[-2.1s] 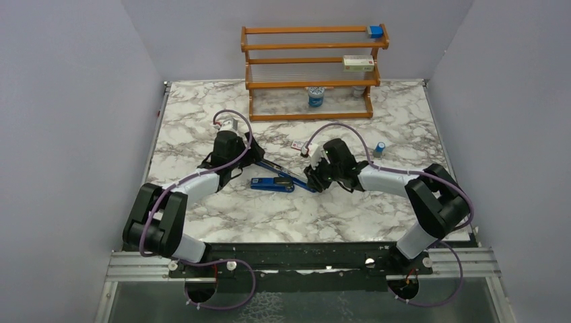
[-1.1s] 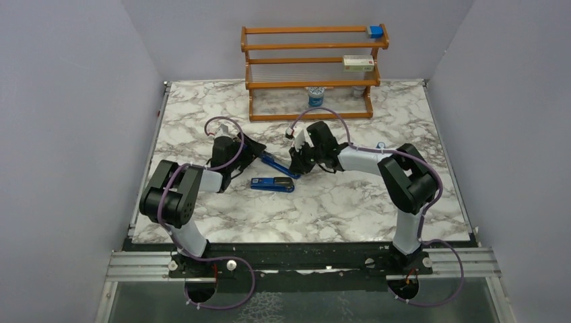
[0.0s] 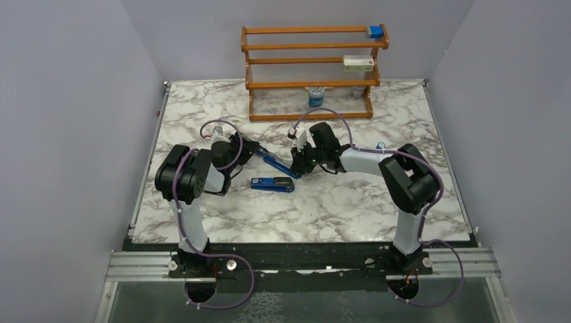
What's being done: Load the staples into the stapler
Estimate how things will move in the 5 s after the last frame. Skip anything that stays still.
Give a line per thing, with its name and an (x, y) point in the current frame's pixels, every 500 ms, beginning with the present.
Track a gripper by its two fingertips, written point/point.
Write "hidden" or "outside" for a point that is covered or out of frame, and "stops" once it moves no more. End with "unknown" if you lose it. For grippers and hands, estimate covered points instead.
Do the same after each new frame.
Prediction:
blue stapler: (277, 163) (277, 162) (281, 166) (294, 175) (294, 173) (285, 165) (275, 158) (271, 155) stops
robot's left gripper: (253, 146)/(257, 142) (258, 140)/(262, 139) (263, 144)/(268, 145) (275, 154)/(280, 156) (276, 149)/(280, 152) (270, 147)/(282, 153) (256, 137)/(276, 141) (248, 148)/(266, 151) (263, 156)/(272, 172) (266, 178)/(267, 193) (269, 178)/(269, 188)
robot's right gripper: (291, 171)/(292, 169) (291, 171)/(292, 169) (289, 170)/(291, 167) (294, 163)/(303, 153) (314, 166)/(329, 158) (317, 166)/(332, 159) (307, 166)/(320, 156) (288, 180)/(291, 167) (300, 184)/(307, 171) (309, 191)/(317, 178) (310, 191)/(318, 179)

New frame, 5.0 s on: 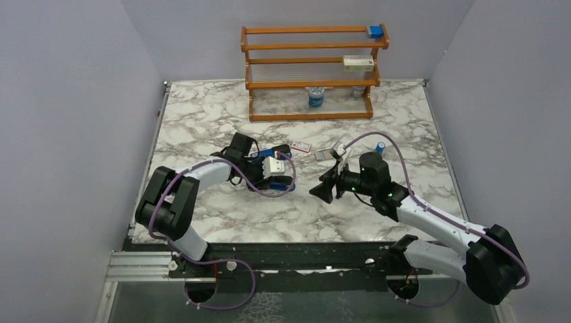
blue stapler: (273, 184) (290, 184) (307, 182) (312, 178) (311, 176) (313, 180) (315, 181) (315, 182) (316, 183) (319, 175) (319, 173)
robot's left gripper: (269, 178)/(270, 187) (285, 180)/(286, 186) (306, 179)/(310, 182) (310, 181)/(315, 183) (307, 177)/(312, 178) (312, 182)/(316, 185) (312, 183)/(317, 186) (311, 183)/(315, 185) (313, 181)/(317, 184) (314, 174)/(318, 178) (303, 164)/(315, 181)
robot's right gripper: (310, 190)/(319, 178) (322, 181)/(335, 184) (322, 178)/(334, 188) (315, 174)/(326, 188) (312, 169)/(319, 184) (322, 173)/(331, 187) (315, 164)/(323, 178) (318, 169)/(321, 175) (327, 168)/(339, 179) (359, 163)/(373, 175) (352, 165)/(370, 173)

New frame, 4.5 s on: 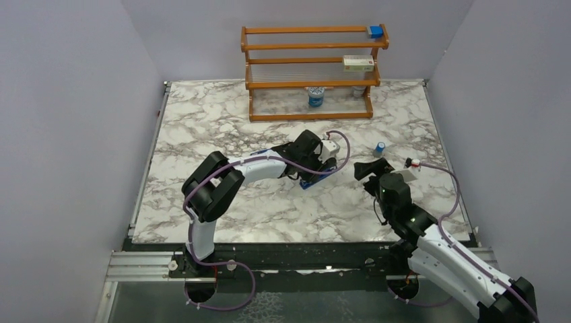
blue stapler: (271, 155) (271, 155) (271, 155) (271, 155) (272, 158) (273, 167) (266, 181) (265, 186) (266, 185) (266, 185) (270, 178)
robot's left gripper: (314, 174)/(317, 178) (305, 167)/(316, 184) (247, 141)/(262, 156) (264, 140)/(270, 154) (267, 152)/(270, 161) (270, 163)/(273, 168) (261, 185)/(266, 187) (262, 187)/(266, 187) (263, 186)/(268, 186) (263, 185)/(268, 186) (263, 178)/(268, 179)
robot's right gripper: (358, 163)/(371, 176) (355, 164)/(372, 173) (333, 170)/(350, 172) (328, 172)/(344, 172) (328, 173)/(344, 174) (320, 162)/(336, 166) (282, 150)/(298, 157) (264, 161)/(283, 170) (257, 172)/(275, 180) (263, 175)/(269, 178) (264, 166)/(275, 171)

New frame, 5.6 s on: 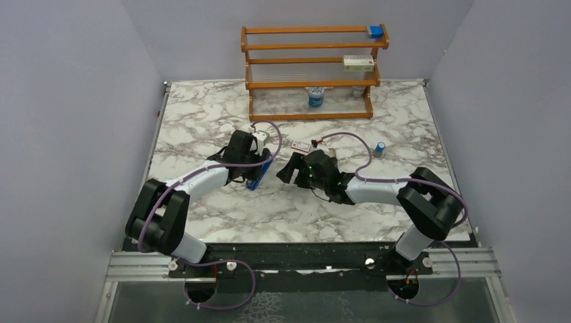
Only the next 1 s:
robot's left gripper: (256, 171)/(261, 173) (254, 166)/(264, 176) (249, 131)/(271, 146)
robot's right gripper: (278, 174)/(295, 178) (299, 167)/(318, 160) (323, 156)/(348, 151)

